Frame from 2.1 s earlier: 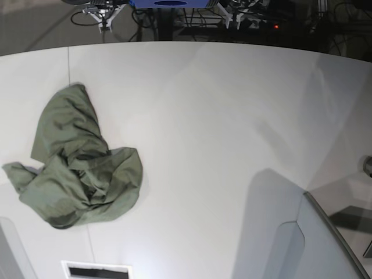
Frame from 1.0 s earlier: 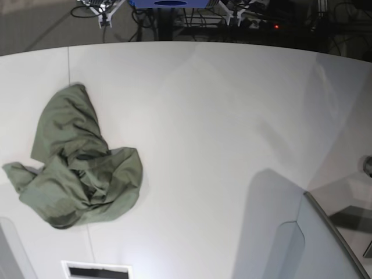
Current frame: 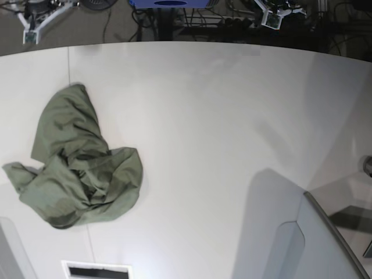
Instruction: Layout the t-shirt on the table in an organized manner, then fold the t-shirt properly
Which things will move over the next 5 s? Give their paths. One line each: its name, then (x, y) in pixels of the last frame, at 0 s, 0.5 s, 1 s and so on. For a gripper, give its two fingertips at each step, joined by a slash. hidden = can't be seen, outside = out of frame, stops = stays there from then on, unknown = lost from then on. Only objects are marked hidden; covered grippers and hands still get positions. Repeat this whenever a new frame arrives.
green t-shirt: (78, 167) (78, 167) (78, 167) (78, 167) (78, 167) (77, 165) (73, 150) (69, 145) (112, 159) (146, 163) (155, 163)
robot's left gripper: (259, 27)/(259, 27) (258, 73)/(258, 73) (264, 102)/(257, 100) (260, 119)/(259, 119) (259, 109)/(258, 109) (259, 109)/(258, 109) (260, 108)/(259, 108) (261, 120)/(261, 120) (270, 111)/(269, 111) (271, 114)/(271, 114) (275, 136)/(274, 135)
robot's right gripper: (49, 27)/(49, 27) (53, 152)/(26, 157) (63, 177)/(42, 173) (71, 179)/(52, 173) (63, 170)/(48, 163) (63, 169)/(52, 164) (42, 155)/(41, 154) (53, 191)/(52, 191) (181, 243)/(181, 243) (249, 212)/(228, 228) (162, 179)/(146, 176)

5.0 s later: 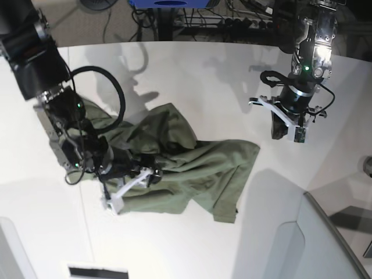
green t-shirt: (155, 163) (153, 163) (153, 163) (153, 161) (151, 148) (145, 141) (139, 133) (134, 126) (136, 125) (139, 125) (140, 124)
robot's left gripper: (275, 136)/(274, 135) (275, 123)/(275, 123) (276, 125)/(275, 125) (276, 122)/(275, 122) (277, 129)/(277, 129) (271, 153)/(270, 152) (176, 162)/(176, 162) (163, 170)/(163, 170) (171, 217)/(170, 217) (228, 206)/(227, 206) (294, 122)/(293, 122)
robot's right gripper: (162, 179)/(146, 176) (136, 165)/(116, 155) (129, 158)/(109, 149) (118, 152)/(117, 152) (105, 101)/(104, 100) (98, 69)/(97, 68) (98, 76)/(97, 76) (100, 68)/(99, 68) (98, 60)/(94, 58) (142, 75)/(126, 70) (156, 86)/(133, 81)

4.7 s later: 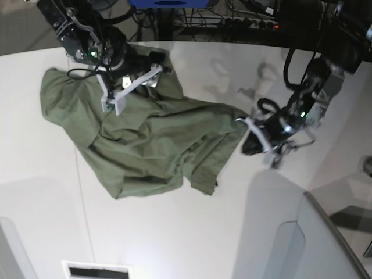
green t-shirt: (139, 124) (140, 124) (140, 124) (141, 124) (133, 139) (154, 125) (158, 121) (160, 119) (164, 118) (173, 116) (184, 111)
robot's left gripper: (246, 156)/(246, 155) (299, 118)/(298, 118) (295, 118)/(295, 118) (307, 124)/(306, 124) (317, 135)/(316, 135) (319, 140)/(319, 140) (320, 147)/(319, 147) (217, 127)/(216, 127) (225, 100)/(225, 99) (266, 102)/(266, 101) (288, 87)/(287, 87)
robot's right gripper: (161, 78)/(138, 73) (163, 89)/(140, 83) (157, 93)/(144, 90) (178, 108)/(177, 108) (156, 209)/(155, 208) (260, 85)/(259, 86) (252, 88)/(235, 97) (191, 155)/(179, 158) (168, 163)/(157, 166) (109, 186)/(99, 186) (83, 198)/(73, 197)

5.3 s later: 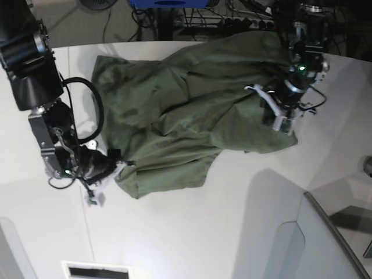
green t-shirt: (192, 108) (194, 116) (177, 126) (159, 135) (145, 142) (143, 139) (144, 137) (148, 134) (153, 131) (155, 129) (155, 129)
robot's left gripper: (267, 124)/(266, 123) (249, 146)/(249, 146) (215, 204)/(214, 204) (226, 158)/(225, 158) (279, 136)/(279, 136) (291, 147)/(291, 147) (231, 144)/(231, 144) (250, 139)/(249, 139) (284, 128)/(284, 128) (278, 158)/(278, 158) (293, 166)/(281, 168)
robot's right gripper: (126, 168)/(115, 168) (98, 163)/(89, 160) (27, 160)/(18, 157) (51, 166)/(42, 163) (30, 155)/(23, 152) (44, 159)/(37, 156) (58, 157)/(58, 157) (25, 137)/(25, 137) (19, 146)/(19, 146) (87, 174)/(86, 174) (116, 144)/(107, 145)

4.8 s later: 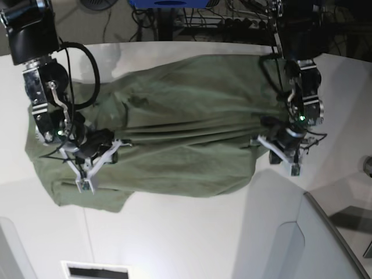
green t-shirt: (155, 129) (155, 129) (155, 129) (155, 129) (155, 129) (155, 129) (148, 125) (144, 123) (140, 122) stops
robot's left gripper: (276, 161)/(275, 161) (267, 168)/(256, 170) (256, 174)/(245, 176) (262, 183)/(250, 185) (262, 174)/(235, 180) (242, 186)/(241, 186) (192, 142)/(191, 142) (164, 148)/(163, 147) (144, 105)/(144, 104) (138, 116)/(131, 99) (163, 138)/(154, 123)
robot's right gripper: (118, 161)/(110, 161) (118, 140)/(108, 141) (119, 137)/(110, 137) (115, 136)/(105, 137) (114, 133)/(105, 134) (114, 132)/(105, 133) (113, 128)/(104, 128) (113, 128)/(104, 128) (113, 128)/(104, 129) (110, 128)/(101, 128) (109, 128)/(100, 129)

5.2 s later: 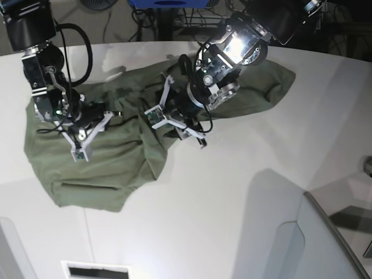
green t-shirt: (137, 121) (137, 121) (137, 121) (137, 121) (137, 121) (137, 121) (137, 121) (137, 121) (141, 122) (146, 125) (148, 126)
robot's left gripper: (166, 136)/(157, 120) (177, 162)/(163, 150) (203, 161)/(185, 156) (212, 144)/(199, 143) (186, 139)/(174, 136) (263, 142)/(263, 142) (304, 109)/(304, 109) (306, 109)/(305, 109) (306, 108)/(306, 108) (307, 107)/(307, 107) (304, 111)/(303, 111)
robot's right gripper: (109, 128)/(100, 129) (111, 128)/(102, 128) (110, 127)/(101, 128) (112, 127)/(103, 128) (119, 128)/(110, 128) (147, 131)/(126, 139) (155, 127)/(134, 134) (154, 130)/(148, 132) (193, 180)/(192, 181) (193, 197)/(192, 198) (164, 197)/(162, 197)

